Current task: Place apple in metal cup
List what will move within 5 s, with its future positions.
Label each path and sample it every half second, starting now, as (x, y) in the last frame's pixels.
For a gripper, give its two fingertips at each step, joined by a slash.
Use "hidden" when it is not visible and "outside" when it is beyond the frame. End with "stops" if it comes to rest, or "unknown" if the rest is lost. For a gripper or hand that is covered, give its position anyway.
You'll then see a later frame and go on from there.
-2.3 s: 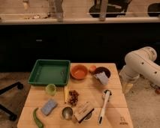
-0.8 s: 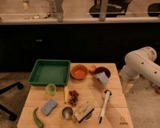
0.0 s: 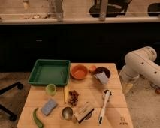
robot's right gripper: (124, 93)/(119, 75) (124, 93)/(119, 75) (124, 93)/(119, 75) (119, 92)/(114, 73) (113, 87)/(107, 70) (106, 81)/(101, 66) (101, 78)/(96, 64) (98, 77)/(94, 64) (96, 77)/(92, 64) (93, 76)/(89, 63) (93, 76)/(89, 63)

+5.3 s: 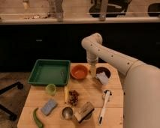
robot's right gripper: (93, 77)/(91, 64) (93, 76)/(91, 64) (91, 73)/(90, 62) (89, 73)/(91, 62) (89, 72)/(91, 63) (90, 73)/(92, 64) (91, 73)/(92, 64) (91, 74)/(92, 65) stops

